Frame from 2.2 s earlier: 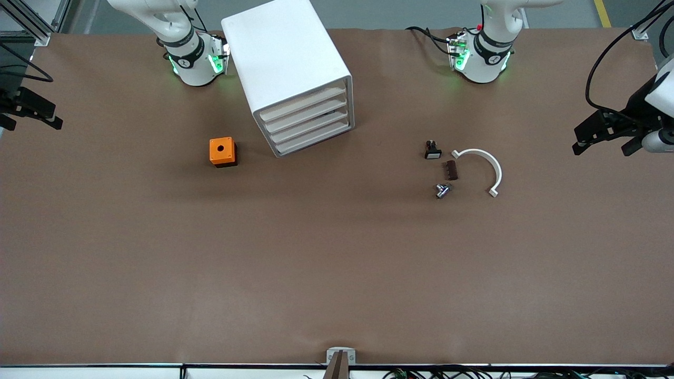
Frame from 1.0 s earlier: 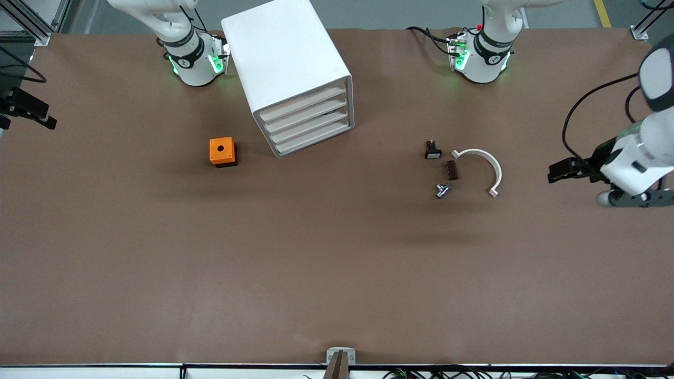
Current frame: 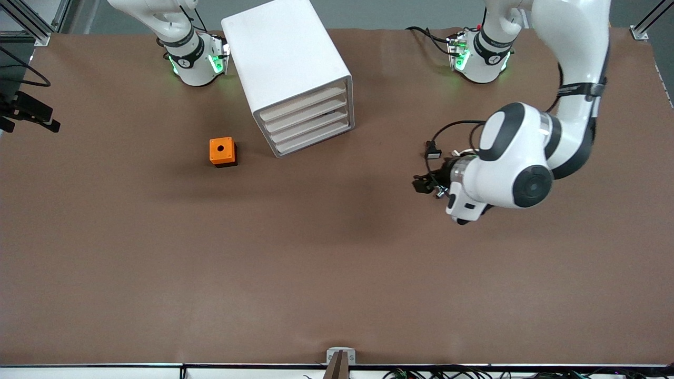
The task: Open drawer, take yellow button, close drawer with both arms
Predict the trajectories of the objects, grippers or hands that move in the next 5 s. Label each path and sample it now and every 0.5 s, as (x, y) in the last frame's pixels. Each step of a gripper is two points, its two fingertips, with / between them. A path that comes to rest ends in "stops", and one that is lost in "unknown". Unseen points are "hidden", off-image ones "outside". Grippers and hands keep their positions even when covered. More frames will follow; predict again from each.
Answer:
white cabinet drawer: (286, 63) (286, 63) (286, 63) (286, 63) (286, 63) (286, 63) (286, 63) (288, 68) (301, 95) (306, 105) (309, 111)
yellow push button with dark body: hidden hidden hidden hidden hidden hidden hidden (314, 89) (323, 108) (328, 119) (331, 126)
robot's left gripper: (419, 179)/(447, 163) (367, 161)/(380, 131) (348, 141)/(352, 113) (335, 125)/(336, 111) (330, 104)/(331, 93) (331, 93)/(330, 85) (330, 85)/(329, 82) (331, 90)/(330, 87) (340, 111)/(340, 108) (350, 124)/(350, 121) (355, 132)/(355, 127)
robot's right gripper: (15, 128)/(57, 128) (10, 127)/(52, 127) (11, 127)/(53, 128) (7, 127)/(50, 128) (42, 156)/(80, 157) (76, 165)/(109, 175) (181, 143)/(209, 164) (225, 128)/(250, 152) (251, 121)/(274, 146) (286, 120)/(306, 145) (313, 113)/(331, 138)

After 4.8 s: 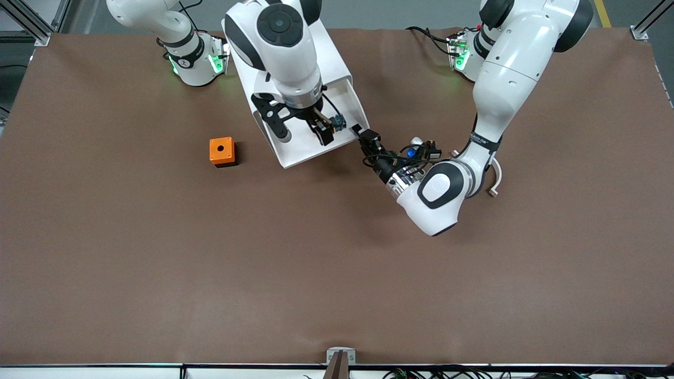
white cabinet drawer: (309, 111) (309, 111) (309, 111) (309, 111) (309, 111) (309, 111) (309, 111) (306, 104) (300, 92) (294, 79) (291, 72)
yellow push button with dark body: (331, 125) (331, 126) (331, 126) (331, 127) (306, 139) (226, 183) (159, 229) (141, 248) (147, 251) (154, 254) (157, 256)
robot's left gripper: (354, 129)/(354, 125) (356, 147)/(362, 129) (362, 164)/(381, 138) (379, 192)/(402, 170) (380, 211)/(407, 193) (375, 218)/(402, 201) (363, 210)/(391, 194) (337, 190)/(366, 176) (312, 165)/(340, 152) (298, 147)/(325, 134) (291, 137)/(316, 121)
robot's right gripper: (305, 116)/(324, 141) (322, 114)/(338, 139) (325, 117)/(341, 141) (328, 120)/(337, 133) (318, 126)/(326, 137) (228, 177)/(241, 185) (150, 229)/(163, 233) (142, 245)/(154, 246) (150, 251)/(162, 251) (144, 253)/(164, 253) (134, 252)/(163, 252)

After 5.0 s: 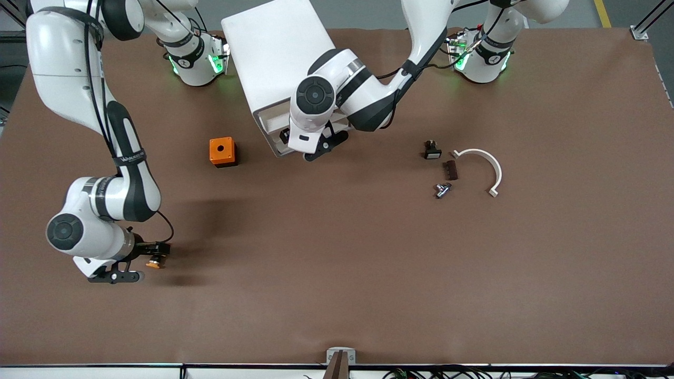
robot's left gripper: (291, 136)/(316, 121) (286, 129)/(310, 112) (286, 128)/(309, 110) (302, 156)/(326, 138) (353, 171)/(384, 154) (457, 164)/(492, 151) (497, 167)/(536, 158) (551, 166)/(590, 162) (559, 158)/(598, 156) (557, 142)/(597, 140) (564, 146)/(604, 144)
robot's right gripper: (133, 252)/(163, 252) (96, 227)/(131, 227) (56, 191)/(96, 192) (47, 187)/(88, 188) (32, 165)/(73, 168) (24, 144)/(67, 147) (14, 142)/(56, 146) (14, 141)/(56, 145) (7, 135)/(51, 139) stops

